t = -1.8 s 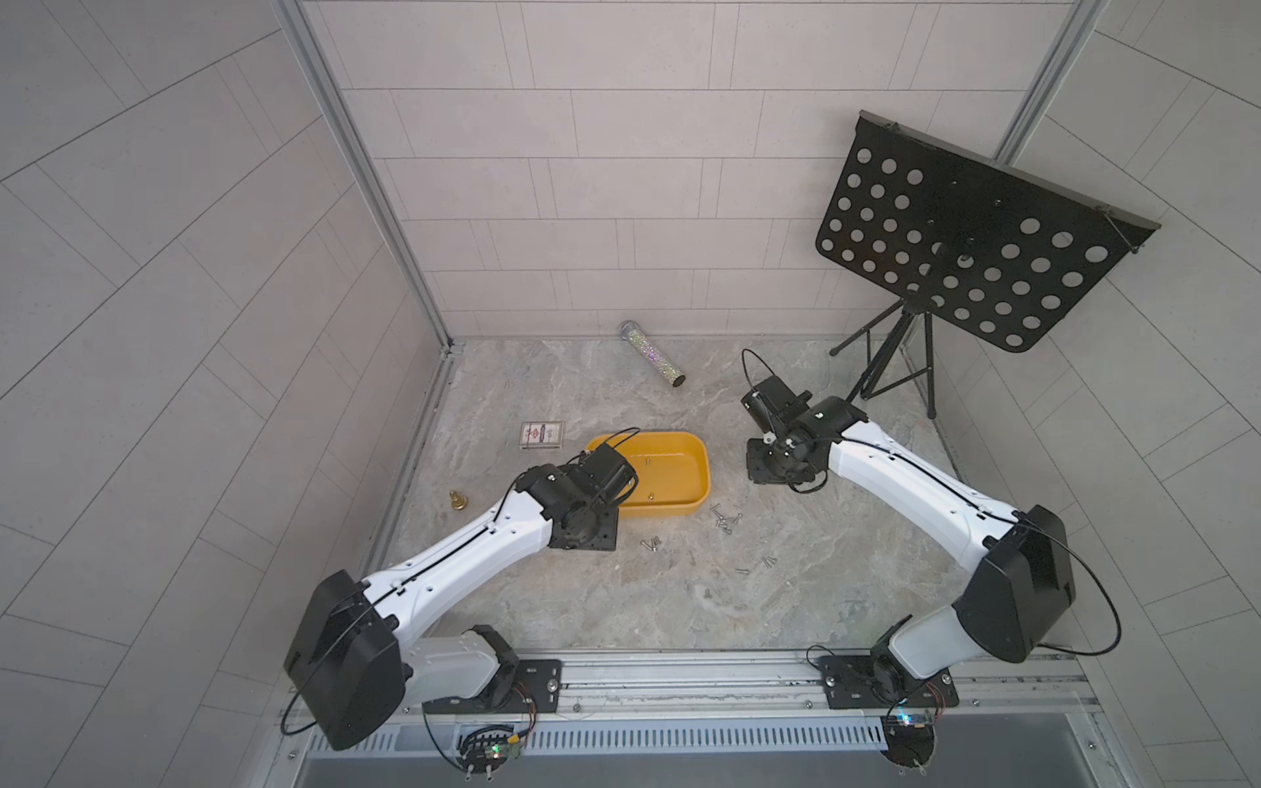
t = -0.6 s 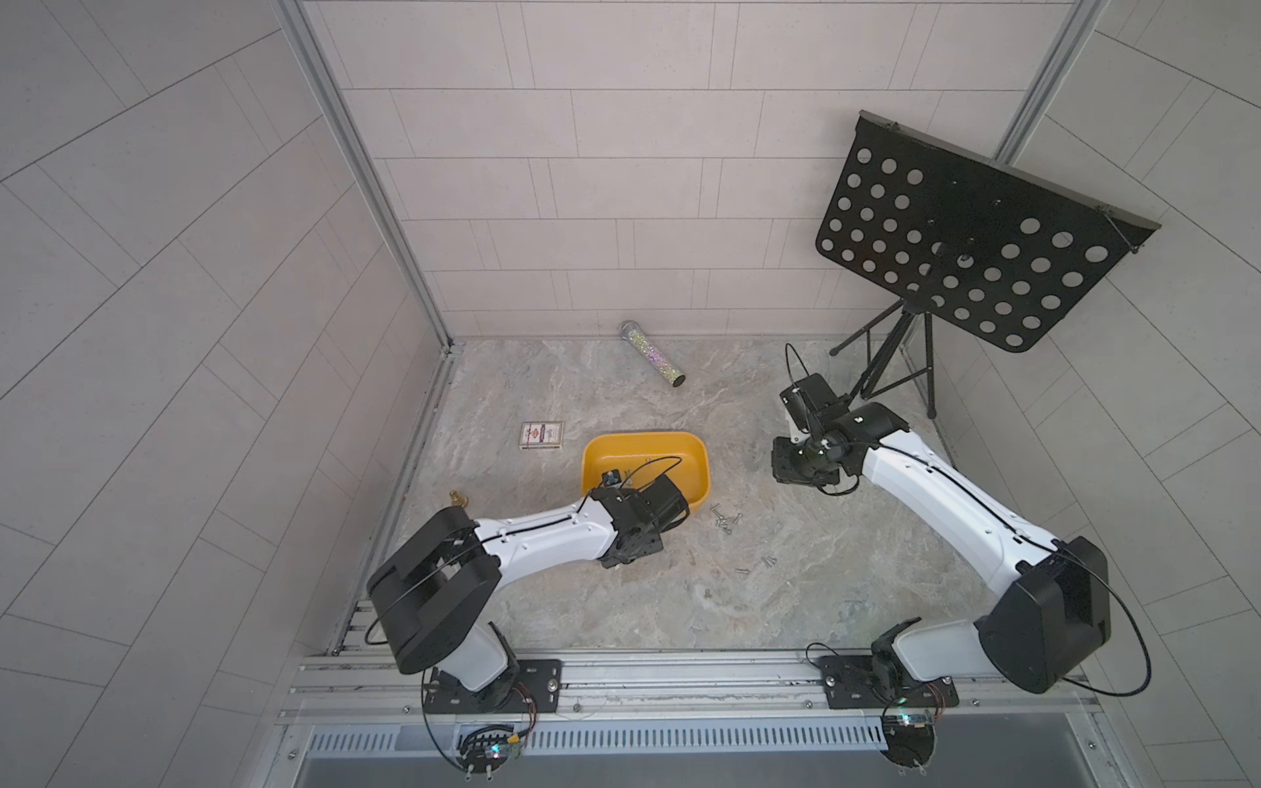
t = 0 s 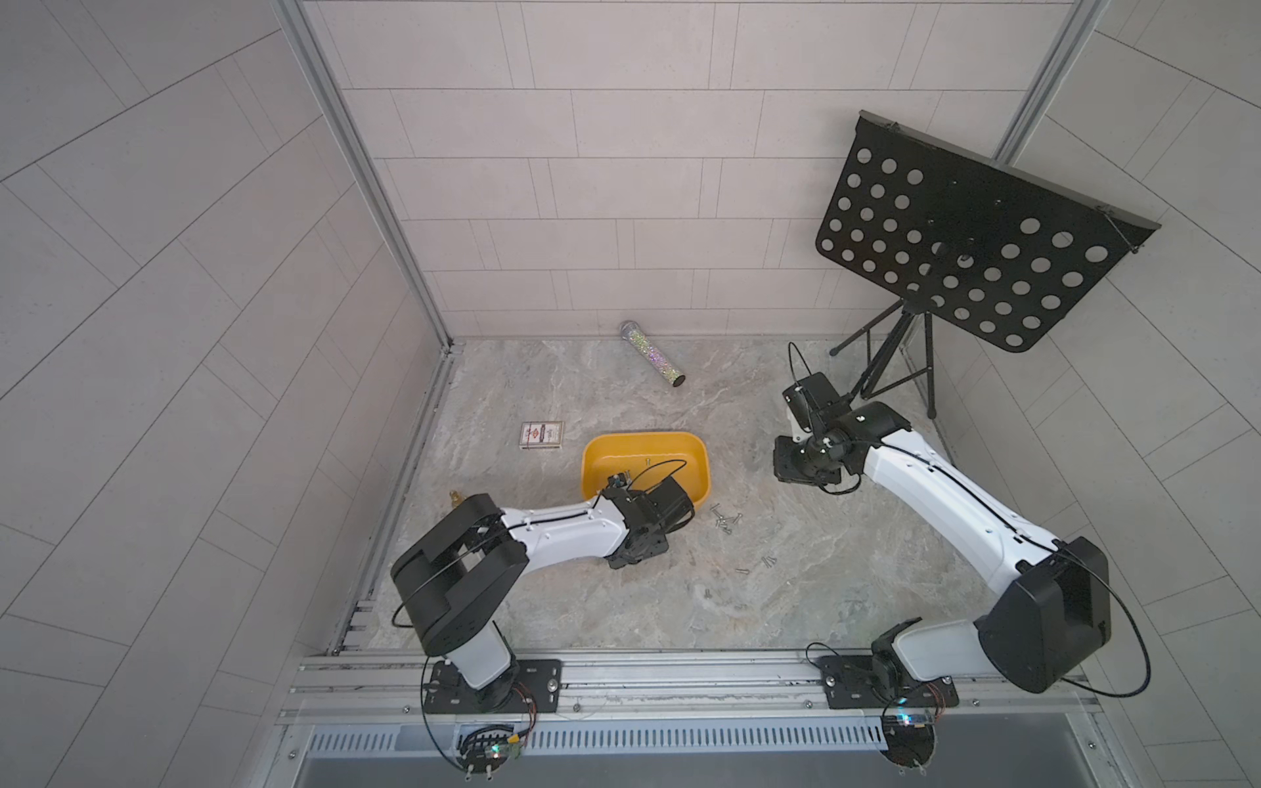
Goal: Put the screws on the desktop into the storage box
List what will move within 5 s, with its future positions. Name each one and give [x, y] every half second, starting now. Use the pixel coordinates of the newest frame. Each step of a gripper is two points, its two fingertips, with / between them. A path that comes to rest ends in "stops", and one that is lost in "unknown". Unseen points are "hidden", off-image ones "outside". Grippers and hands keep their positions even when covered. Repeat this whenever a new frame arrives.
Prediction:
left gripper: [633, 558]/[644, 552] [633, 558]/[644, 552] [635, 562]/[646, 558] [637, 565]/[648, 562] [639, 567]/[648, 564] [641, 567]/[647, 565] [642, 567]/[646, 565] [637, 567]/[641, 565] [624, 552]/[628, 550] [630, 493]/[634, 492] [627, 478]/[631, 478]

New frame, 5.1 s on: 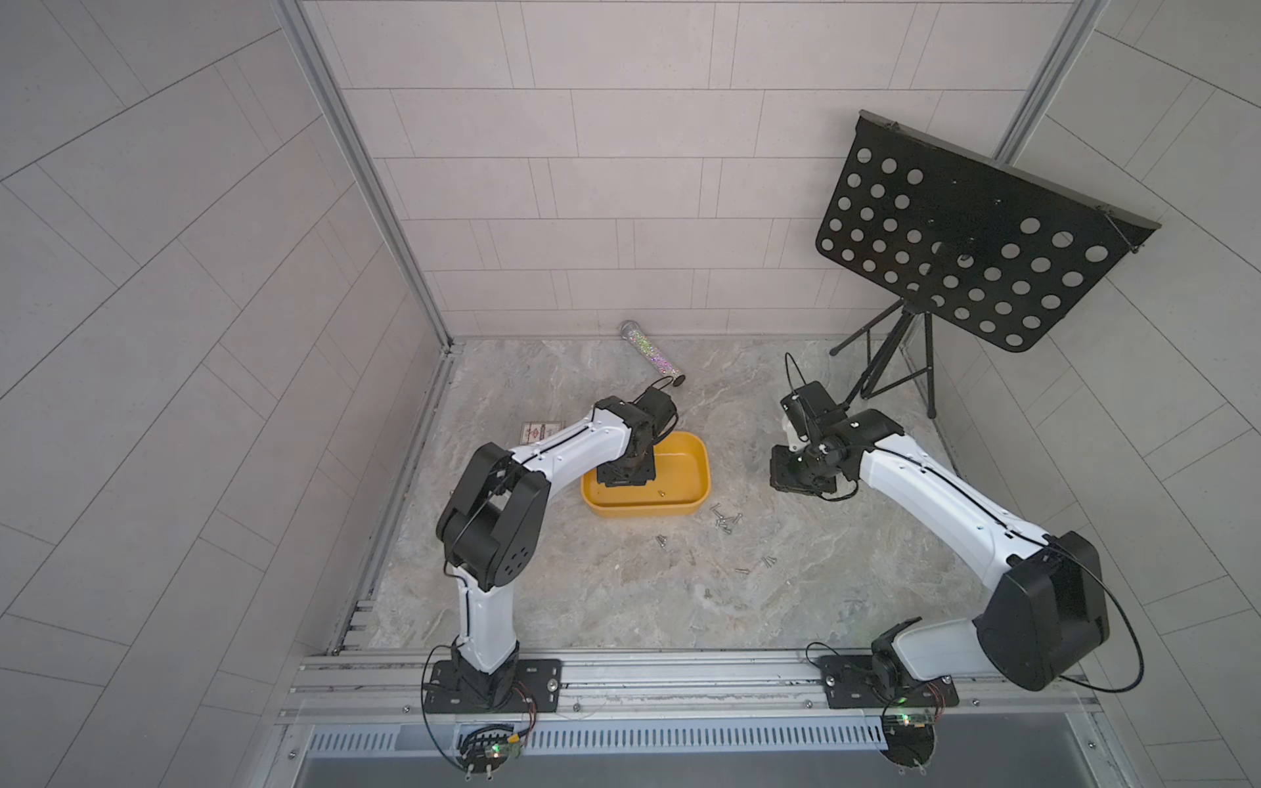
left gripper: [627, 477]/[630, 477] [619, 477]/[633, 475] [578, 475]/[593, 471] [532, 479]/[548, 475] [518, 494]/[534, 489] stops
right gripper: [782, 481]/[800, 483] [782, 483]/[800, 485] [781, 498]/[798, 499] [778, 516]/[794, 516] [782, 539]/[798, 539] [774, 546]/[787, 546] [769, 549]/[781, 549] [766, 554]/[778, 554] stops

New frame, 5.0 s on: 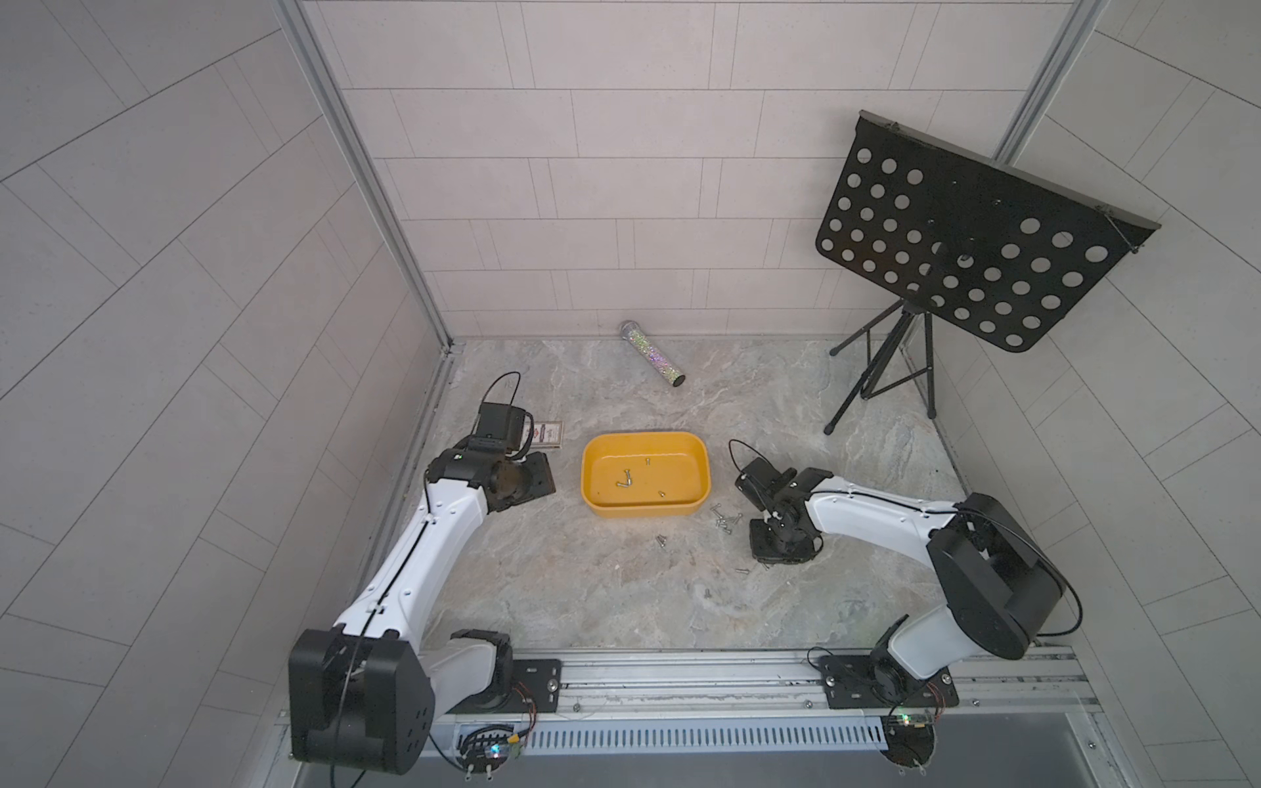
left gripper: [518, 494]/[534, 489] [518, 494]/[534, 489] [518, 494]/[534, 489] [518, 494]/[534, 489] [516, 494]/[532, 489] [518, 496]/[534, 490] [527, 504]/[543, 498] [564, 536]/[581, 534] [596, 550]/[612, 551] [623, 550]/[638, 552] [650, 550]/[664, 554]
right gripper: [766, 558]/[770, 558] [766, 558]/[770, 558] [763, 544]/[766, 544] [724, 484]/[728, 484] [670, 472]/[674, 472] [668, 474]/[681, 472] [729, 473]/[744, 471] [770, 491]/[786, 492] [788, 499]/[804, 501] stops

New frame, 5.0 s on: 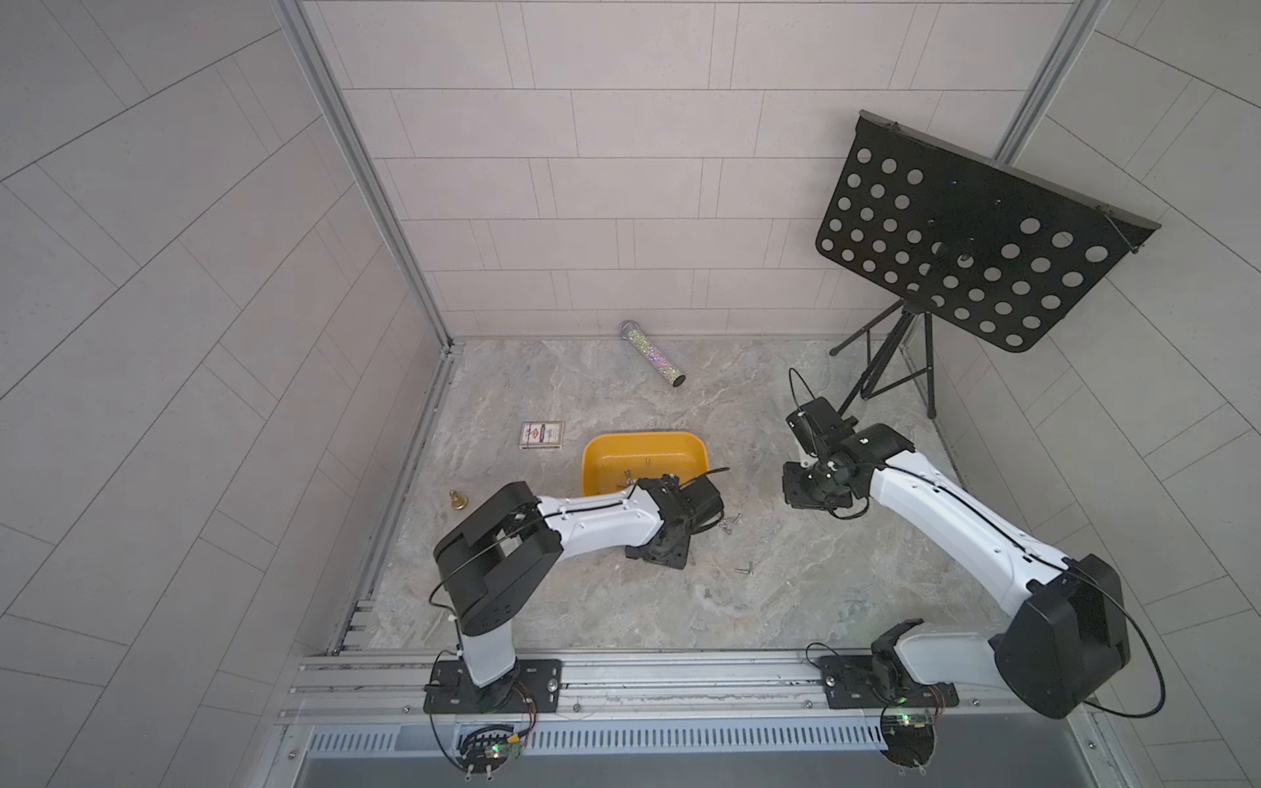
left gripper: [650, 550]/[664, 554] [654, 546]/[668, 550] [654, 546]/[660, 548] [654, 548]/[658, 550] [644, 553]/[648, 555] [639, 544]/[643, 546] [636, 510]/[640, 512] [630, 479]/[634, 481] [606, 479]/[614, 480] [582, 479]/[595, 479] [553, 485]/[569, 485]
right gripper: [796, 500]/[812, 502] [796, 500]/[812, 502] [794, 500]/[810, 502] [794, 500]/[810, 502] [794, 500]/[810, 502] [792, 500]/[808, 502] [792, 501]/[808, 503] [791, 504]/[807, 506] [787, 511]/[803, 512] [783, 517]/[799, 518] [775, 530]/[791, 530]

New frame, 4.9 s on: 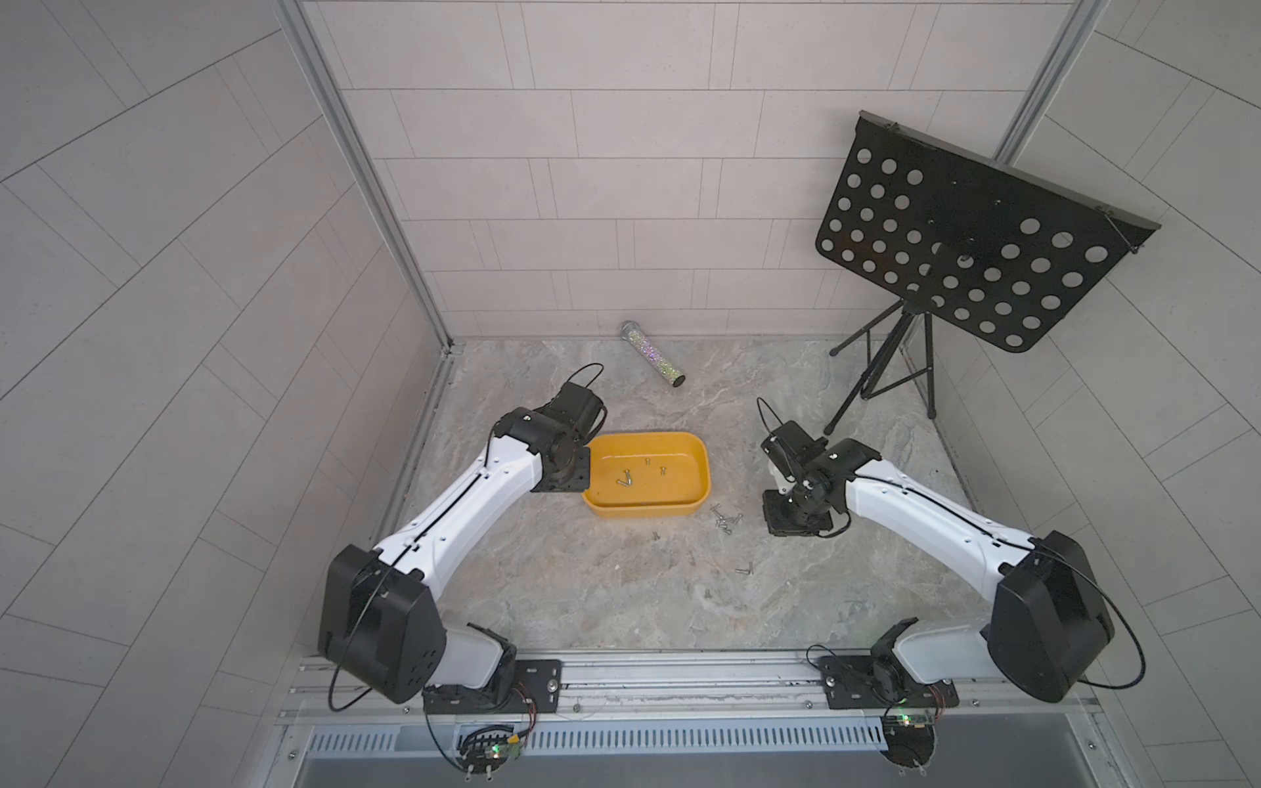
small silver screw: [751, 567] [751, 567] hidden hidden hidden hidden hidden hidden hidden hidden [670, 487]
left gripper: [556, 483]/[571, 483] [542, 497]/[557, 495] [534, 505]/[549, 503] stops
right gripper: [778, 526]/[794, 526] [763, 546]/[777, 546] [751, 558]/[763, 558] [748, 563]/[757, 563] [750, 565]/[755, 565] [748, 558]/[752, 558] [727, 518]/[731, 517] [687, 483]/[691, 481] [666, 476]/[675, 474] [687, 483]/[699, 480] [715, 500]/[729, 496]

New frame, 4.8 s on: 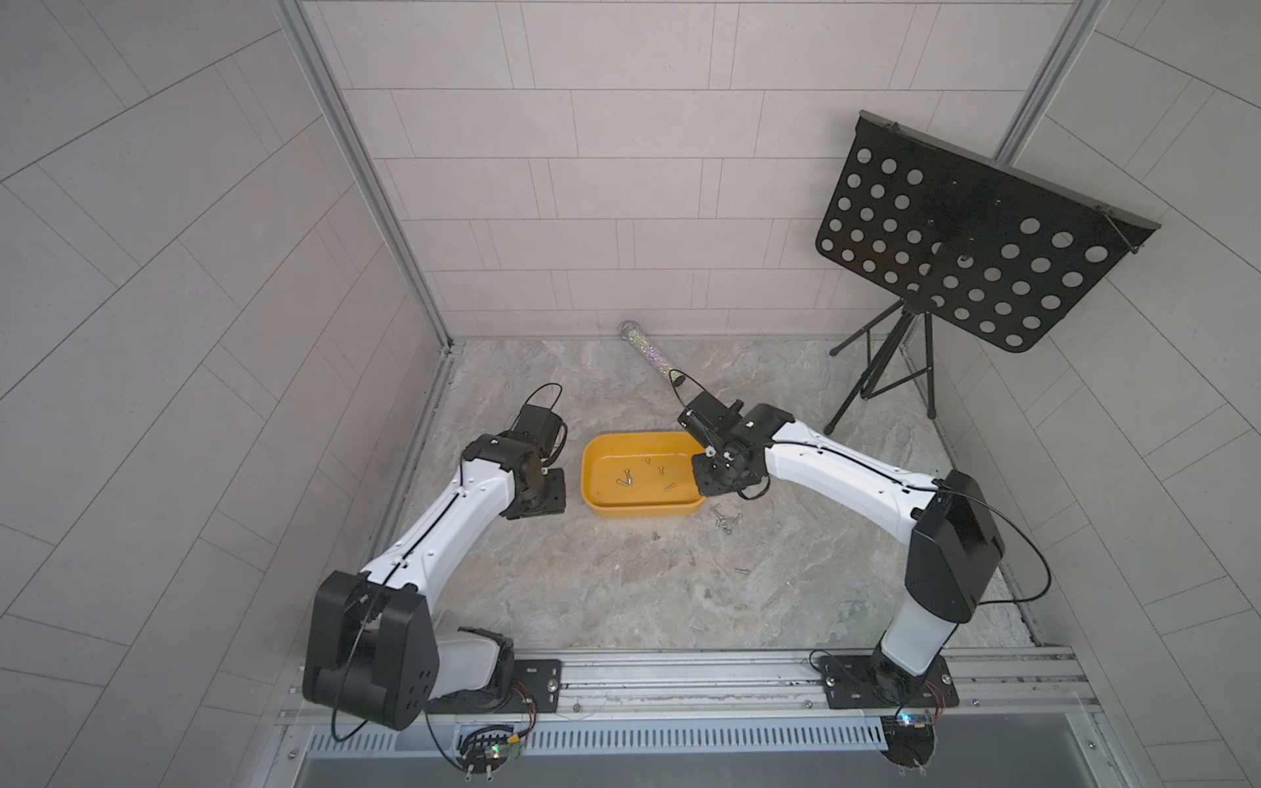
right gripper: [709, 489]/[723, 485] [725, 518]/[738, 514] [740, 548]/[754, 544] [741, 560]/[754, 557] [739, 568]/[750, 564] [739, 570]/[748, 567] [740, 573]/[746, 571] [741, 573]/[745, 571] [727, 531]/[731, 529] [684, 490]/[688, 488] [644, 459]/[648, 457]

